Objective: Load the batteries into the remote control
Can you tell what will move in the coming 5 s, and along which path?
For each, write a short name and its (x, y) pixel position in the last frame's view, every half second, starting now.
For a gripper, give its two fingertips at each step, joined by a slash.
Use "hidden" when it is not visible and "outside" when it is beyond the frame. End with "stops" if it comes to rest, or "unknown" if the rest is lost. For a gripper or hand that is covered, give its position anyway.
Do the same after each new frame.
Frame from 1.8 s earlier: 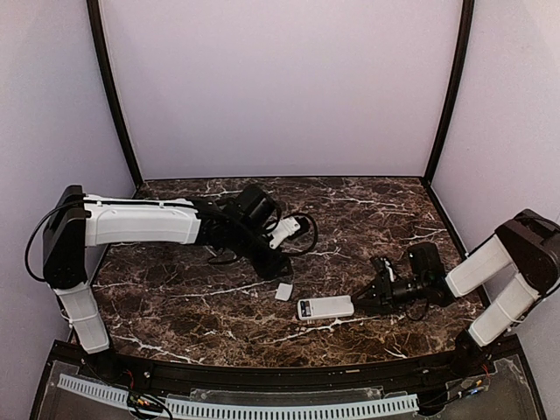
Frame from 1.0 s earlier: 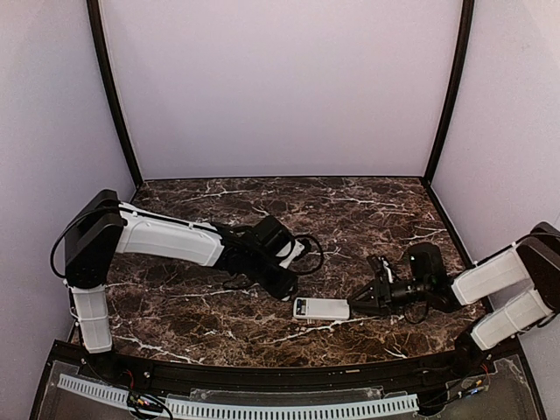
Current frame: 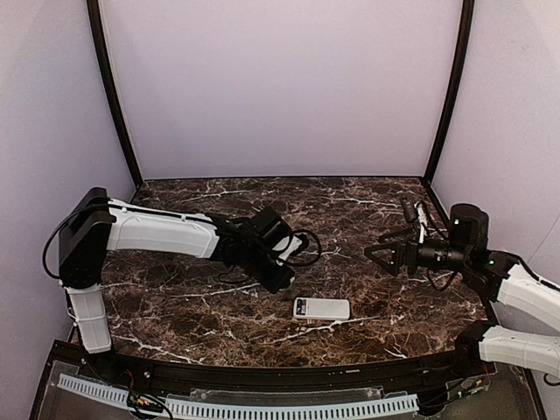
small white battery cover: (287, 280) (291, 281) (294, 284) (295, 295) (298, 301) (303, 295) (316, 281) (312, 297) hidden hidden hidden
robot's left gripper: (288, 284)/(288, 285) (293, 272)/(293, 272) (286, 290)/(286, 290) (284, 296)/(284, 296) (287, 301)/(287, 301) (300, 292)/(281, 297) (262, 235)/(258, 278) (284, 275)/(269, 318) (308, 286)/(290, 325) (313, 298)/(300, 322) (308, 302)/(298, 325)
robot's right gripper: (366, 251)/(379, 239) (362, 264)/(359, 241) (349, 283)/(335, 249) (317, 314)/(301, 283) (305, 312)/(298, 298) (300, 307)/(299, 306) (320, 288)/(319, 287) (316, 306)/(316, 305) (310, 311)/(310, 310) (309, 314)/(309, 314) (314, 312)/(307, 309)

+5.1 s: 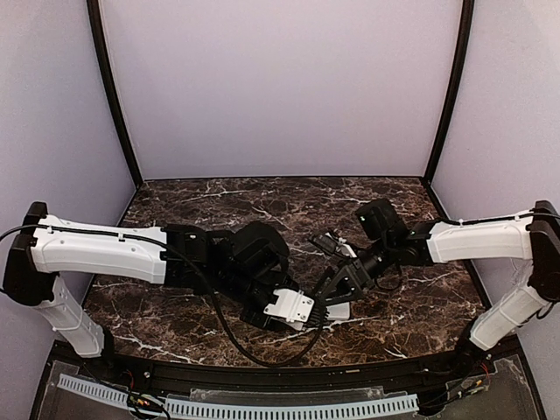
small white battery cover: hidden (289, 307) (297, 307) (299, 306) (300, 307) (301, 306) (301, 305) (300, 305) (300, 304) (298, 305) (295, 305)
robot's left gripper: (301, 304)/(292, 327) (288, 297)/(290, 318) (296, 302)/(298, 320) (299, 298)/(300, 316) (299, 302)/(299, 320) (301, 296)/(300, 314) (300, 298)/(299, 315) stops
robot's right gripper: (320, 303)/(312, 299) (337, 288)/(336, 287) (331, 289)/(333, 291) (331, 298)/(334, 299) (332, 302)/(335, 302) (332, 302)/(334, 303) (332, 305)/(334, 305) (336, 305)/(339, 306) (345, 312)/(353, 312) (341, 310)/(346, 310) (341, 310)/(345, 310)

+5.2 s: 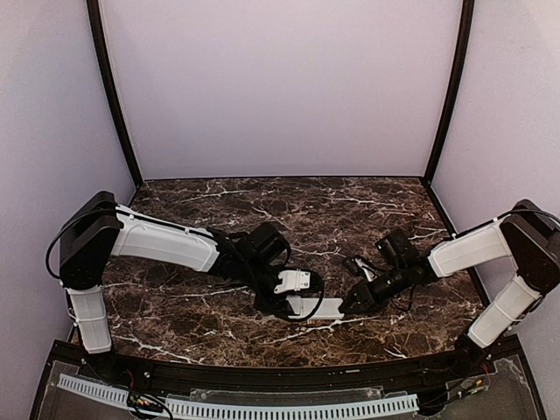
robot's left gripper: (293, 296)/(292, 313) (292, 297)/(291, 314) (294, 299)/(293, 316) (296, 299)/(295, 316) (294, 298)/(294, 314) (291, 298)/(290, 315) (293, 300)/(292, 316) (292, 300)/(292, 316) (294, 299)/(293, 317) (293, 295)/(292, 318) (290, 277)/(292, 311)

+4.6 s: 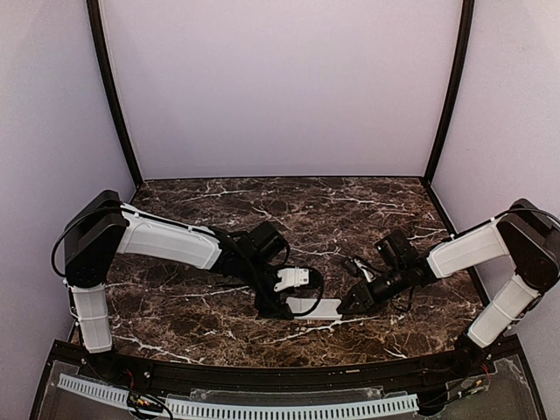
robot's left gripper: (293, 294)/(292, 319) (284, 265)/(291, 300) (257, 272)/(280, 287) (277, 300)/(289, 304) (284, 298)/(293, 300) (282, 298)/(293, 301) (274, 293)/(286, 295) (278, 293)/(288, 296) (283, 284)/(294, 288) (285, 284)/(295, 288) (286, 290)/(294, 295)
robot's right gripper: (339, 311)/(344, 311) (341, 308)/(352, 307) (344, 284)/(350, 282) (328, 294)/(335, 290) (321, 299)/(331, 290) (323, 306)/(334, 291) (322, 315)/(331, 301) (318, 329)/(328, 312) stops

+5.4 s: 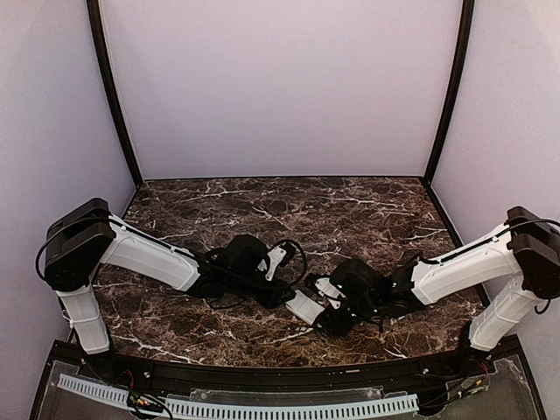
white remote control: (312, 312) (312, 312) (311, 312) (311, 312) (311, 312) (311, 312) (311, 312) (309, 312) (301, 312) (308, 301) (312, 296)
small white battery cover: (296, 300) (296, 301) (296, 301) (295, 301) (295, 302) (296, 302) (296, 302) (294, 301) (284, 304) (290, 297) (293, 293)
robot's left gripper: (288, 292)/(295, 296) (290, 295)/(295, 299) (290, 299)/(294, 301) (291, 299)/(294, 301) (294, 299)/(296, 300) (290, 302)/(296, 304) (293, 302)/(295, 302) (279, 313)/(287, 316) (251, 298)/(268, 303) (236, 278)/(261, 291) (243, 271)/(268, 289)
robot's right gripper: (314, 327)/(329, 310) (314, 326)/(328, 310) (314, 325)/(327, 311) (313, 326)/(326, 311) (314, 327)/(326, 312) (314, 326)/(326, 312) (314, 327)/(327, 312) (312, 325)/(325, 310) (306, 326)/(315, 309) (314, 311)/(325, 293) (315, 309)/(332, 284)

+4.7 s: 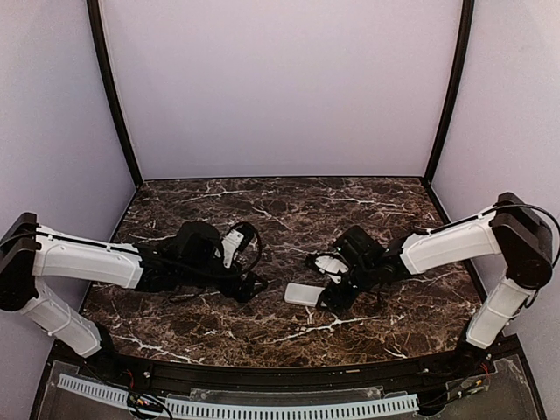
white remote control: (312, 296) (312, 296) (312, 296) (312, 296) (312, 296) (312, 296) (312, 296) (312, 298) (308, 283) (293, 288) (282, 295)
small white battery cover: (293, 293) (293, 293) (293, 294) (294, 296) hidden hidden hidden hidden (283, 289) (266, 301) (251, 309)
robot's left gripper: (242, 269)/(267, 286) (240, 267)/(265, 284) (227, 251)/(255, 265) (226, 254)/(253, 268) (239, 272)/(264, 286) (287, 282)/(309, 301) (299, 294)/(318, 312) (303, 292)/(316, 306) (300, 276)/(308, 289) (282, 296)/(277, 304) (282, 300)/(271, 302)
robot's right gripper: (318, 306)/(332, 287) (303, 295)/(320, 270) (292, 278)/(313, 255) (292, 291)/(307, 267) (296, 278)/(313, 253) (331, 233)/(357, 218) (353, 236)/(377, 231) (356, 238)/(379, 234) (355, 253)/(364, 238) (337, 293)/(331, 259) (318, 307)/(309, 272)

